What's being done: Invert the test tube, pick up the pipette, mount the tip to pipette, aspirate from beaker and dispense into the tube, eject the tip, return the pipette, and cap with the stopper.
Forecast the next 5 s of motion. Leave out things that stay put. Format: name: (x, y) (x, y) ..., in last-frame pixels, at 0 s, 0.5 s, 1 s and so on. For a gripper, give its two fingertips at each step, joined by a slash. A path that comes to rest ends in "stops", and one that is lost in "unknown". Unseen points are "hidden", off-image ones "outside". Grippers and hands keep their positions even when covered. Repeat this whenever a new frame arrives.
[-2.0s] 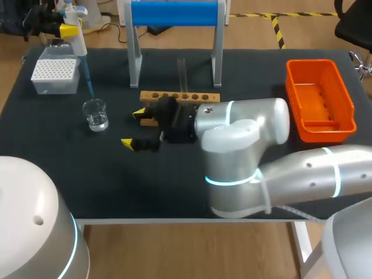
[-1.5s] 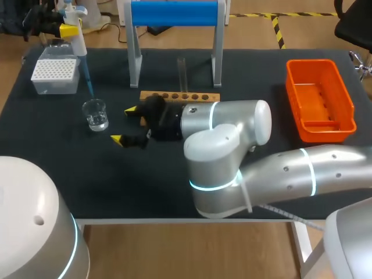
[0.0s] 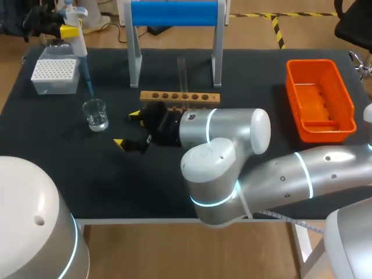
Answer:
white pipette with blue tip: (78, 41) (78, 48) (78, 55) (79, 61) (79, 65) (80, 68) (81, 70) stops
robot's left gripper: (81, 24)/(79, 29) (83, 32)/(81, 37) (81, 40)/(79, 46) (81, 46)/(79, 51) (82, 49)/(81, 55) (83, 52)/(81, 58) (84, 55)/(83, 60) stops

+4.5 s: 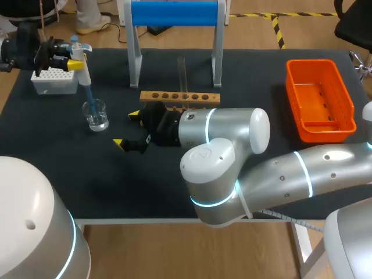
robot's right gripper: (114, 141)/(127, 119) (114, 139)/(127, 116) (114, 130)/(128, 106) (118, 115)/(131, 89) (122, 93)/(134, 65) (117, 78)/(125, 49) (119, 75)/(119, 49) (119, 64)/(116, 41) (109, 52)/(109, 47) (96, 43)/(96, 43) (84, 36)/(84, 36)

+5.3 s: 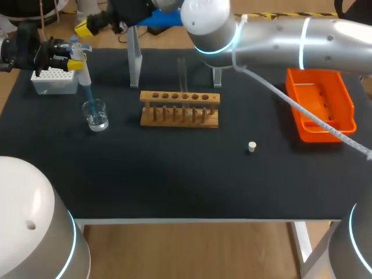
robot's right gripper: (75, 34)/(75, 34) (70, 33)/(70, 33) (68, 35)/(69, 35) (68, 37)/(68, 37) (70, 39)/(70, 39) (72, 43)/(72, 43) (72, 47)/(72, 47) (73, 48)/(73, 48) (71, 36)/(70, 29) (111, 23)/(104, 5) (174, 22)/(170, 4)

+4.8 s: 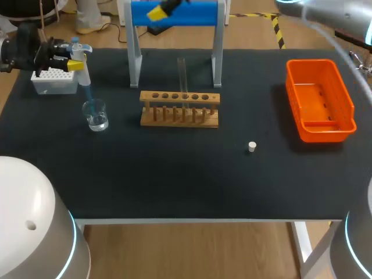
robot's right gripper: (149, 18)/(144, 0) (199, 40)/(194, 21) (202, 67)/(201, 44) (202, 79)/(204, 57) (199, 79)/(198, 58) (195, 77)/(193, 57) (188, 79)/(185, 60) (182, 83)/(179, 64) (178, 85)/(175, 66) (175, 87)/(172, 69) (174, 89)/(171, 71)

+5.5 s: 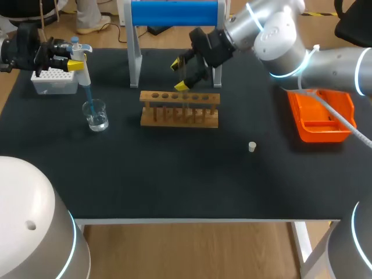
white pipette with blue tip: (83, 73) (83, 73) (83, 73) (83, 73) (83, 73) (81, 70) (80, 61) (85, 46) (107, 26) (145, 7) (170, 5)
robot's left gripper: (86, 57)/(84, 63) (86, 57)/(84, 63) (86, 57)/(84, 63) (86, 57)/(84, 63) (86, 57)/(84, 63) (85, 56)/(83, 62) (82, 43)/(80, 49) (85, 28)/(84, 35) (111, 0)/(110, 6) outside outside

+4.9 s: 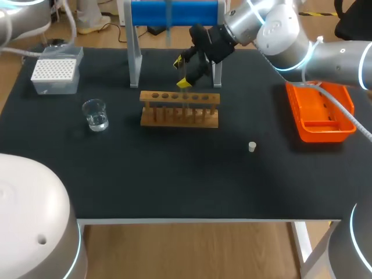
white pipette with blue tip: (169, 5) (176, 5) (180, 5) (180, 5) (181, 5) (181, 6) (181, 7) (180, 8) (179, 9) (180, 12) (180, 14)

